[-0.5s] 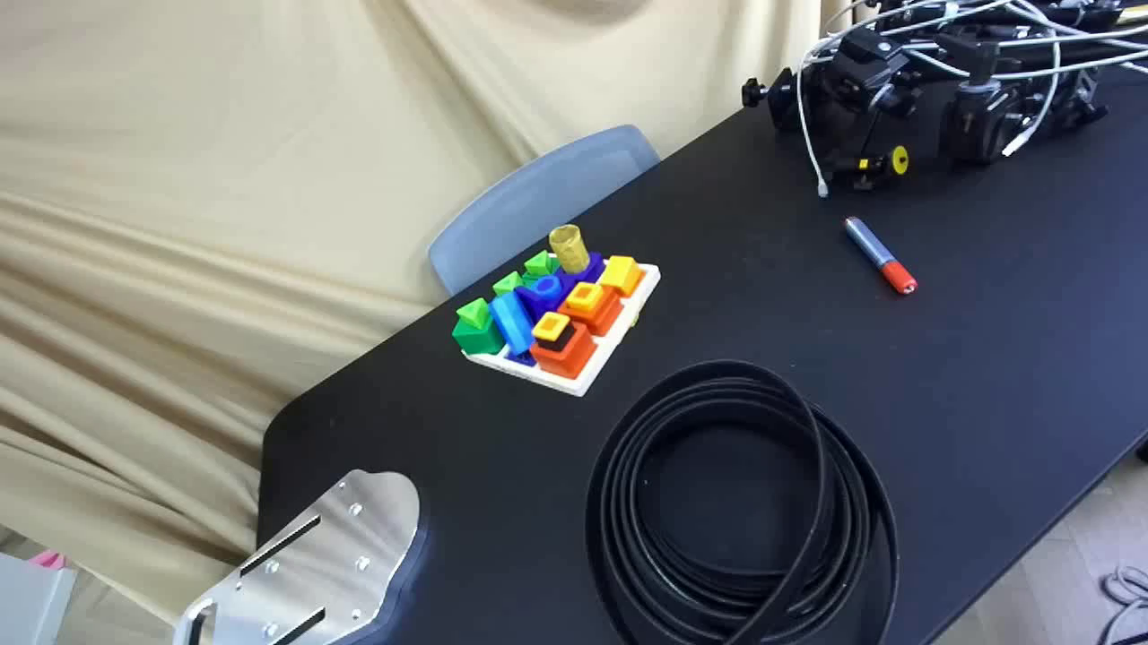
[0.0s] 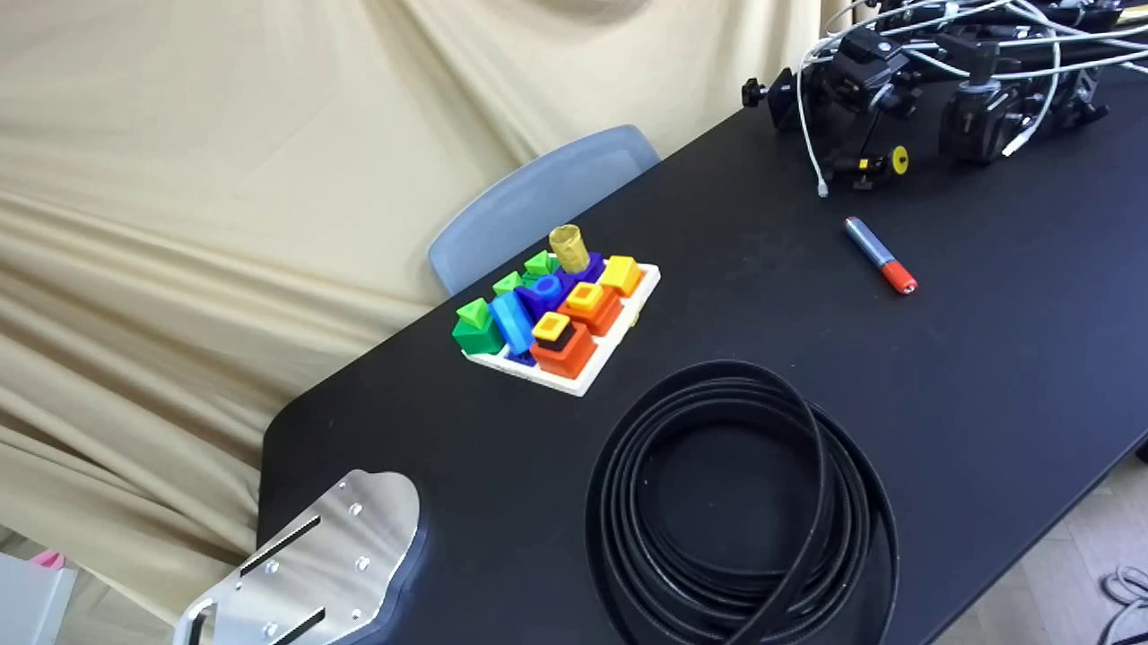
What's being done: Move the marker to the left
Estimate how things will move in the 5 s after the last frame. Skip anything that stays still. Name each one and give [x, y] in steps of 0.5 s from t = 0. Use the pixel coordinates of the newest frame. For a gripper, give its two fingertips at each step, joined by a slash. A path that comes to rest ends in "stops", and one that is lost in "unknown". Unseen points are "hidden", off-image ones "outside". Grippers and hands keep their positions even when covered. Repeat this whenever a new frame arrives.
black two-finger gripper: outside outside outside outside outside outside [835, 123]/[964, 135] [844, 198]/[967, 192] [858, 245]/[965, 235] [853, 263]/[943, 254] [869, 267]/[911, 263]

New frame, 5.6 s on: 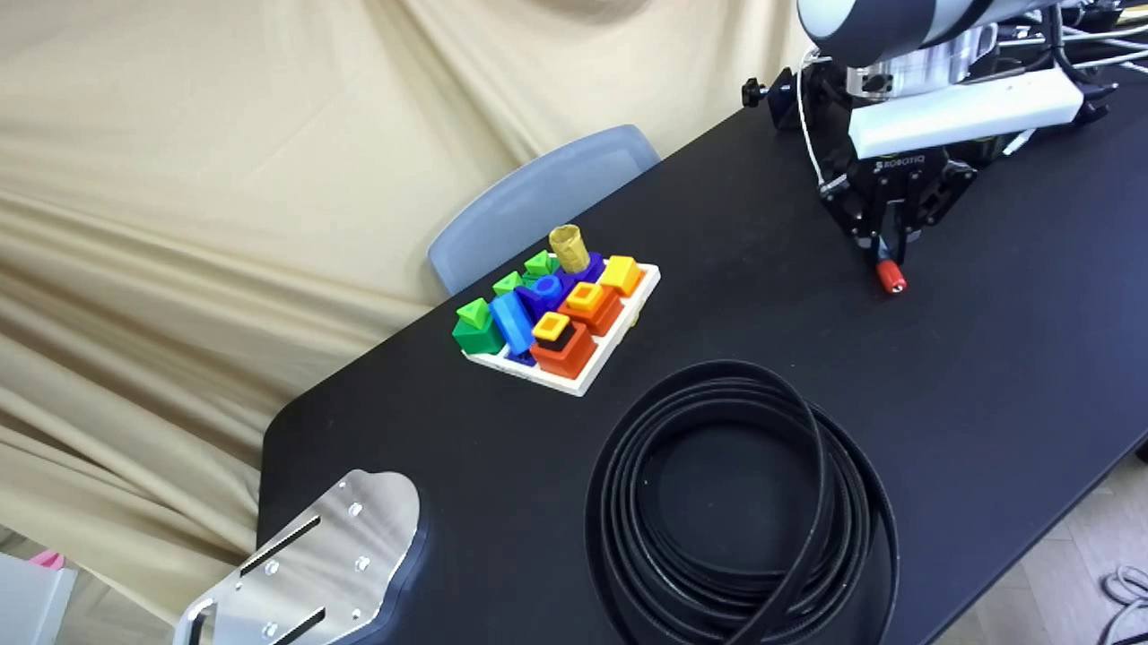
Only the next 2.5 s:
gray marker with red cap: [883, 254] [829, 233] [767, 253] [751, 290] [759, 291] [766, 287]
black two-finger gripper: [875, 263]/[899, 260] [827, 245]/[848, 236] [764, 267]/[785, 258] [748, 303]/[769, 294] [746, 304]/[783, 289] [746, 299]/[793, 281]

